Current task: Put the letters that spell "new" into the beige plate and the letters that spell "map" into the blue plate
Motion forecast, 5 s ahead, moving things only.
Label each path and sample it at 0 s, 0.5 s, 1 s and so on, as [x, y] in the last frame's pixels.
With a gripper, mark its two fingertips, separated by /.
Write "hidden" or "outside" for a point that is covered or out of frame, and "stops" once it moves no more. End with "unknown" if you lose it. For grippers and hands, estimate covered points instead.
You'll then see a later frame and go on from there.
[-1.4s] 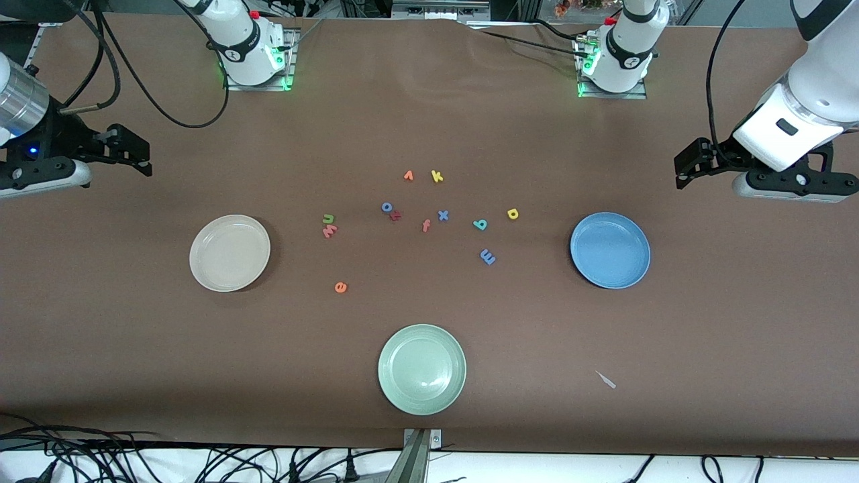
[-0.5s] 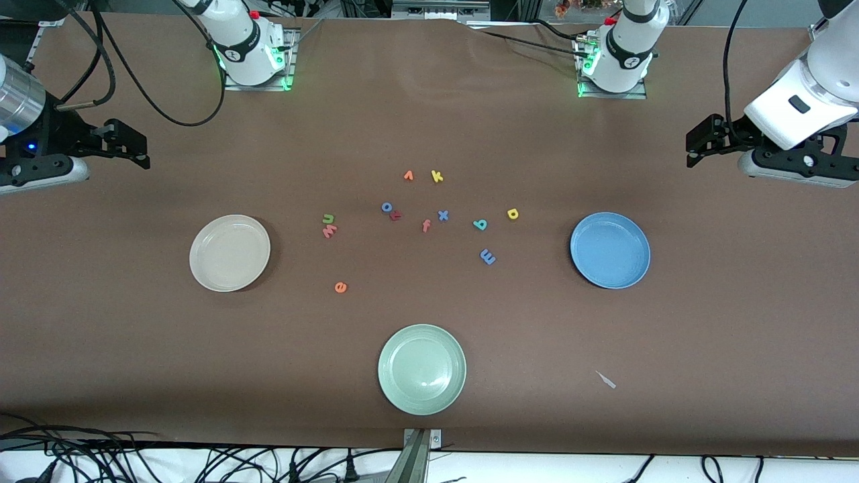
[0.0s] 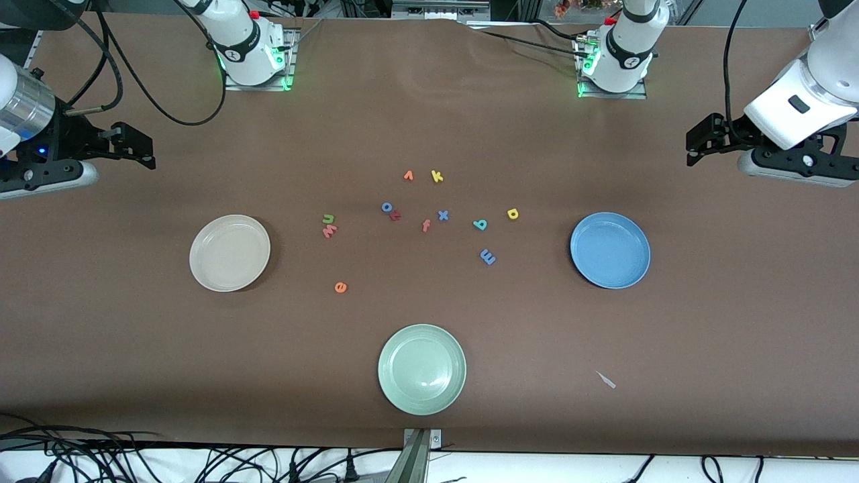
robot's left gripper: [690, 161]/[747, 170] [690, 161]/[747, 170] [690, 161]/[747, 170] [690, 161]/[747, 169] [691, 161]/[747, 169] [691, 161]/[747, 169] [691, 161]/[747, 169] [691, 160]/[748, 169] [691, 160]/[748, 169] [680, 160]/[736, 170] [636, 187]/[684, 200]
robot's right gripper: [97, 175]/[151, 165] [97, 175]/[151, 165] [98, 175]/[152, 165] [99, 175]/[152, 165] [99, 175]/[153, 165] [101, 175]/[155, 165] [103, 174]/[156, 164] [104, 173]/[157, 163] [107, 174]/[160, 165] [128, 178]/[180, 169] [134, 179]/[185, 170]

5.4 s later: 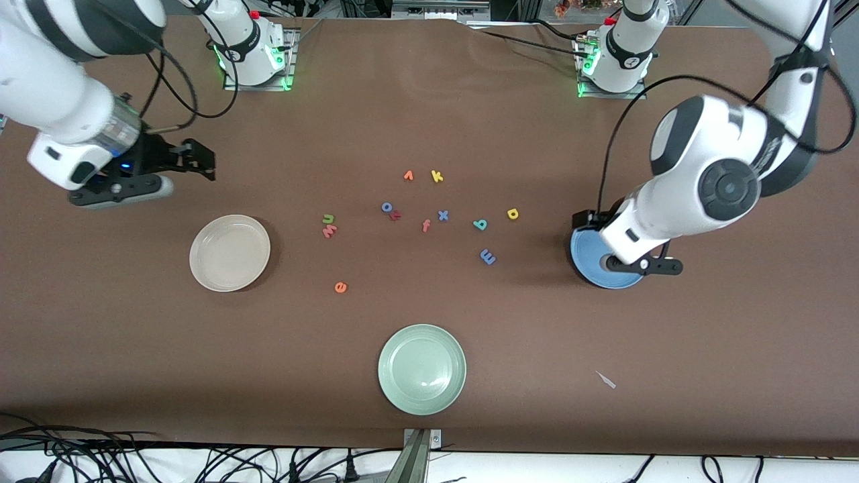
robot's left gripper: [579, 226]/[622, 229] [507, 256]/[541, 243] [476, 266]/[503, 244] [473, 261]/[496, 244] [483, 259]/[490, 253] [537, 254]/[546, 248] [601, 251]/[611, 248] [598, 250]/[611, 246] [593, 246]/[629, 237] [530, 214]/[568, 206] [477, 205]/[511, 194]
robot's right gripper: [164, 186]/[213, 177] [243, 194]/[287, 186] [293, 197]/[332, 190] [311, 214]/[348, 206] [318, 231]/[352, 219] [315, 242]/[348, 228] [317, 239]/[348, 225] [321, 239]/[346, 228] [326, 238]/[340, 232] [325, 239]/[333, 235] [320, 239]/[332, 234]

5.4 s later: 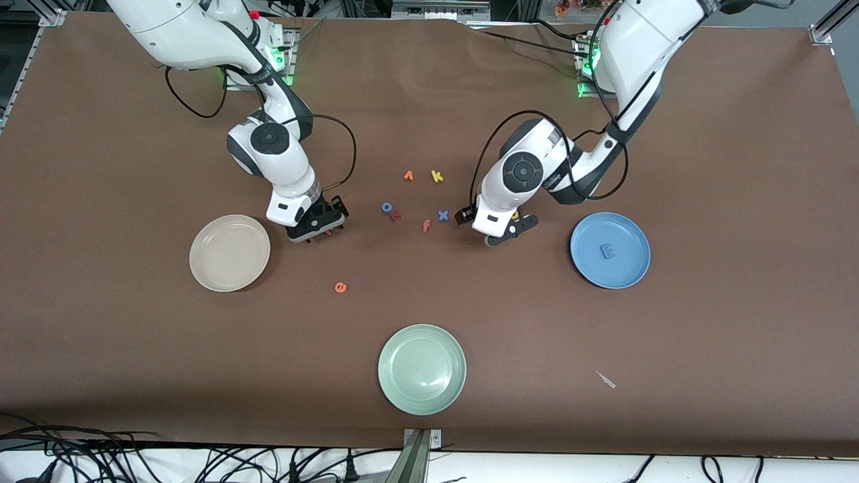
pink letter w: [326, 231] [326, 229] [326, 229] [326, 229] [326, 229] [318, 235] [277, 249] [249, 255] [251, 259] stops
robot's left gripper: [464, 219]/[493, 205] [474, 224]/[490, 216] [473, 225]/[488, 217] [474, 225]/[483, 221] [500, 221]/[510, 216] [569, 223]/[581, 221] [601, 225]/[613, 224] [594, 226]/[604, 225] [589, 228]/[613, 227] [562, 215]/[599, 213] [515, 210]/[548, 201]
robot's right gripper: [309, 240]/[339, 227] [309, 234]/[339, 220] [314, 233]/[336, 223] [319, 232]/[334, 225] [320, 231]/[333, 226] [314, 235]/[327, 230] [273, 250]/[286, 243] [229, 256]/[244, 249] [245, 248]/[273, 237] [295, 223]/[324, 217] [312, 207]/[340, 205]

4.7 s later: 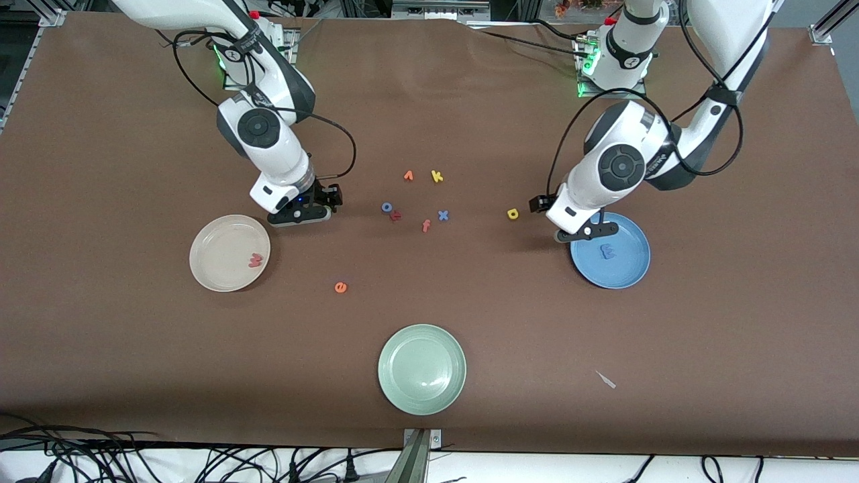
yellow letter a: [513, 213] hidden hidden hidden hidden hidden hidden hidden hidden [619, 235] [619, 235]
robot's left gripper: [539, 208]/[575, 203] [500, 209]/[532, 200] [494, 211]/[523, 203] [501, 213]/[513, 210] [518, 215]/[527, 213] [569, 218]/[580, 216] [600, 223]/[611, 222] [609, 229]/[630, 228] [611, 218]/[654, 215] [626, 188]/[678, 184] [641, 152]/[698, 151]
robot's right gripper: [304, 214]/[333, 210] [313, 204]/[340, 202] [308, 210]/[334, 209] [314, 209]/[340, 209] [324, 211]/[333, 211] [301, 232]/[312, 232] [253, 254]/[264, 252] [230, 256]/[256, 250] [275, 255]/[308, 248] [316, 271]/[349, 268] [318, 281]/[350, 278]

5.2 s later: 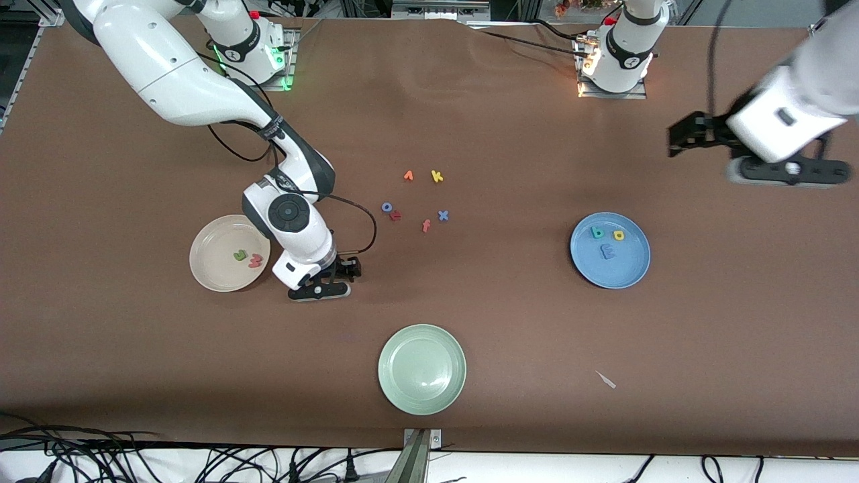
orange letter e: hidden hidden hidden hidden hidden [333, 295] [333, 295] [333, 295] [322, 296] [288, 288] [258, 279]
robot's left gripper: [675, 151]/[732, 155] [705, 167]/[759, 174] [699, 161]/[753, 168] [706, 164]/[759, 171] [708, 165]/[761, 171] [711, 162]/[765, 168] [711, 159]/[765, 165] [711, 168]/[766, 175] [705, 172]/[759, 180] stops
robot's right gripper: [320, 283]/[351, 280] [329, 285]/[347, 283] [330, 289]/[339, 289] [320, 291]/[343, 290] [320, 296]/[345, 294] [321, 301]/[345, 299] [326, 301]/[342, 300] [329, 301]/[339, 300] [319, 300]/[330, 299] [277, 296]/[289, 293] [243, 271]/[256, 267]

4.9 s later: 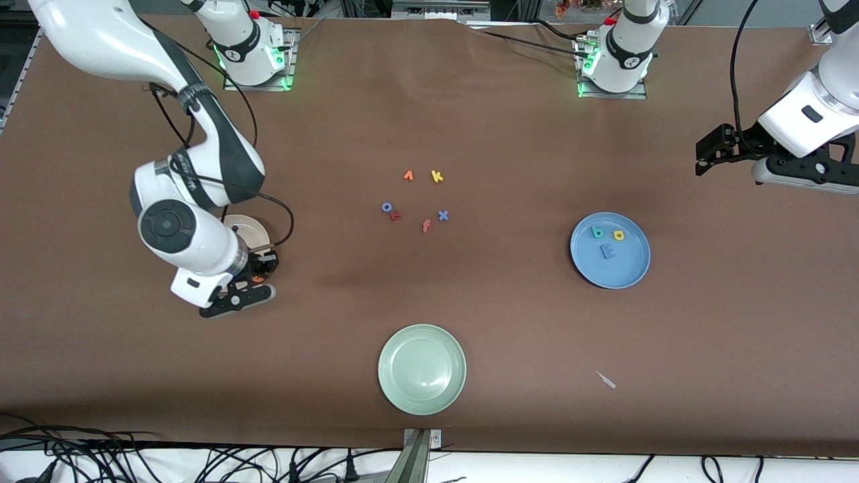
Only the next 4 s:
orange letter e: [258, 279] hidden hidden hidden [216, 237] [227, 246] stops
robot's right gripper: [251, 279]/[263, 275] [232, 254]/[245, 250] [199, 241]/[212, 236] [202, 242]/[214, 238] [209, 239]/[222, 235] [199, 242]/[231, 233] [172, 237]/[214, 228] [135, 202]/[186, 193] [142, 194]/[191, 185]

